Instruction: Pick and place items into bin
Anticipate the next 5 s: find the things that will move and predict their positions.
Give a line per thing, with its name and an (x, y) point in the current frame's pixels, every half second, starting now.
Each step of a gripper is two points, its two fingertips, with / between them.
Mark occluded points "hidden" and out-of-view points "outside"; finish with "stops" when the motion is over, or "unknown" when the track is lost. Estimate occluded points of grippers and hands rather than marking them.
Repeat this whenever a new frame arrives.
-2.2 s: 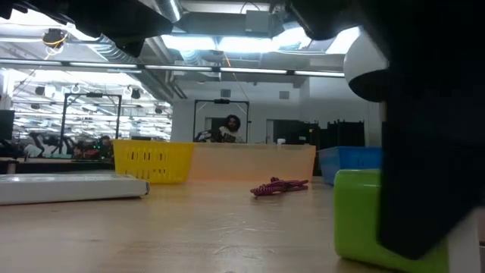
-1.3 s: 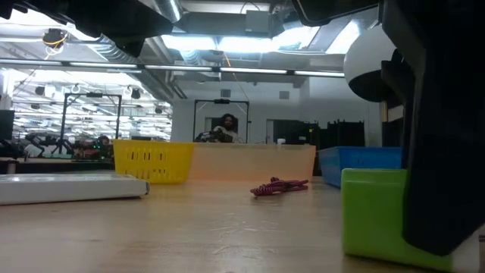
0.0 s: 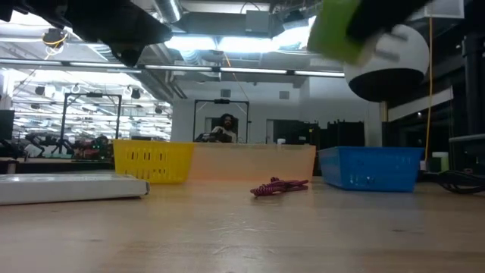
green and white charger plug: (345, 27) (333, 7) (310, 15) (294, 14) (279, 12) (273, 9) (271, 12) (269, 12) (269, 10) (265, 9) (254, 7)
robot's left gripper: (171, 36)/(170, 36) (173, 40)/(173, 39) (185, 34)/(184, 31) (188, 41)/(183, 25) (196, 15)/outside (232, 30)/(235, 13) (264, 20)/(267, 2) (267, 14)/outside (267, 14)/outside (268, 7)/outside (259, 1)/outside
robot's right gripper: (356, 44)/(352, 53) (340, 4)/(334, 24) (310, 18)/(304, 32) (285, 36)/(280, 47) (279, 7)/(274, 19) (269, 12)/(266, 22) (268, 12)/(265, 21) (267, 10)/(265, 20) (267, 9)/(265, 19) (268, 8)/(264, 19) (269, 2)/(263, 26)

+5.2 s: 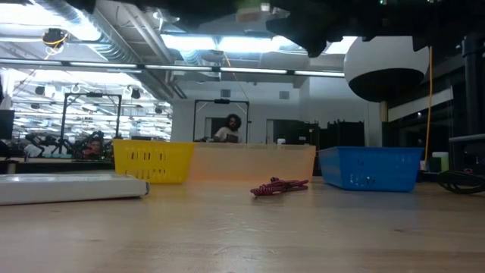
green and white charger plug: (250, 6) (206, 15) (171, 36) (149, 53) (146, 67) (151, 86) (153, 117) (154, 144) (156, 154) (161, 168) (161, 169)
robot's left gripper: (246, 3)/outside (209, 3)/outside (170, 30)/(170, 23) (149, 61)/(150, 54) (144, 71)/(146, 63) (153, 79)/(155, 73) (152, 108)/(154, 106) (156, 138)/(157, 139) (154, 139)/(155, 140) (157, 134)/(155, 134) (177, 95)/(173, 93)
robot's right gripper: (271, 1)/(265, 24) (287, 13)/(283, 25) (285, 20)/(285, 21) (285, 27)/(285, 27) (282, 38)/(282, 38) (282, 41)/(282, 41) stops

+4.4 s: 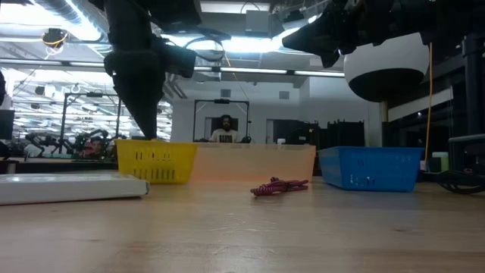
coiled black cable: (464, 181) (464, 181) (464, 181) (464, 181) (464, 181) (464, 181) (464, 181) (464, 181) (469, 181) (476, 181) (473, 163)
robot's left gripper: (153, 137)/(151, 138) (172, 109)/(168, 107) (191, 42)/(190, 40) (175, 38)/(175, 38) (171, 42)/(170, 42) (171, 42)/(171, 42) (174, 45)/(174, 45) stops
robot's right gripper: (282, 42)/(282, 42) (282, 44)/(282, 44) (287, 40)/(287, 40) (301, 49)/(301, 49) (352, 67)/(352, 67) (406, 75)/(406, 75) (449, 113)/(449, 114) (477, 160)/(479, 159) outside outside outside

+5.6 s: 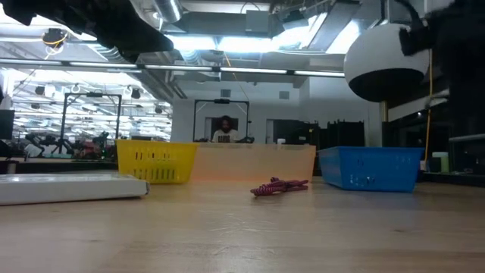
coiled black cable: (466, 108) (427, 87) (400, 94) (379, 111) (367, 135) (368, 155) (371, 165) (373, 169) stops
robot's right gripper: (457, 120)/(457, 120) (398, 90)/(398, 90) (372, 95)/(372, 95) (344, 111)/(344, 111) (341, 136)/(341, 136) (339, 152)/(339, 152) (338, 153)/(343, 153) (322, 118)/(328, 119) (288, 74)/(288, 80) (276, 86)/(272, 93) (291, 152)/(275, 149)

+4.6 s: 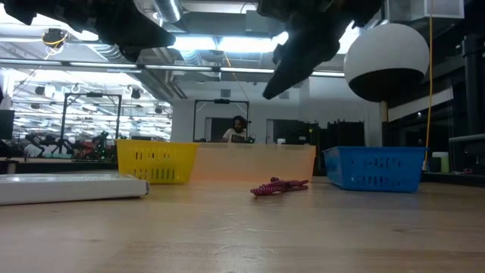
red braided cable: (279, 187) (279, 187) (279, 187) (275, 187) (274, 186) (273, 177) (273, 158) (272, 98) (292, 88) (347, 96) (371, 108)
robot's left gripper: (175, 41)/(175, 41) (174, 45)/(174, 45) (176, 51)/(176, 51) stops
robot's right gripper: (270, 88)/(265, 97) (299, 163)/(284, 156) (289, 181)/(271, 170) (282, 192)/(270, 183) (284, 200)/(275, 193) (283, 199)/(282, 198) (275, 165)/(275, 165) (278, 108)/(278, 108) (295, 92)/(295, 92) (344, 100)/(344, 100) (365, 113)/(365, 113)

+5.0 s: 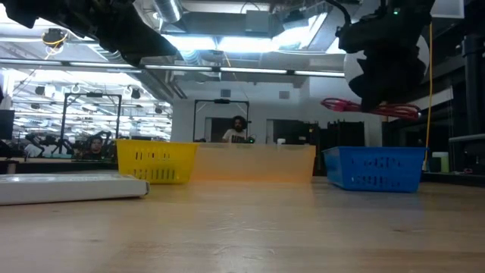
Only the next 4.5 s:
red braided cable: (371, 108) (366, 121) (367, 128) (371, 137) (375, 147) (379, 156) stops
robot's left gripper: (176, 51)/(176, 51) (176, 51)/(176, 51) (176, 51)/(176, 51) (176, 51)/(176, 51) (176, 51)/(176, 51) (176, 51)/(176, 51) (173, 47)/(173, 46) (132, 11)/(132, 11) outside (75, 42)/(75, 42)
robot's right gripper: (365, 113)/(365, 113) (360, 123)/(360, 123) (360, 131)/(360, 131) (365, 144)/(365, 144) (365, 145)/(371, 146) (344, 122)/(350, 124) (310, 84)/(310, 84) (292, 73)/(292, 73) (257, 74)/(257, 74) (246, 61)/(246, 61)

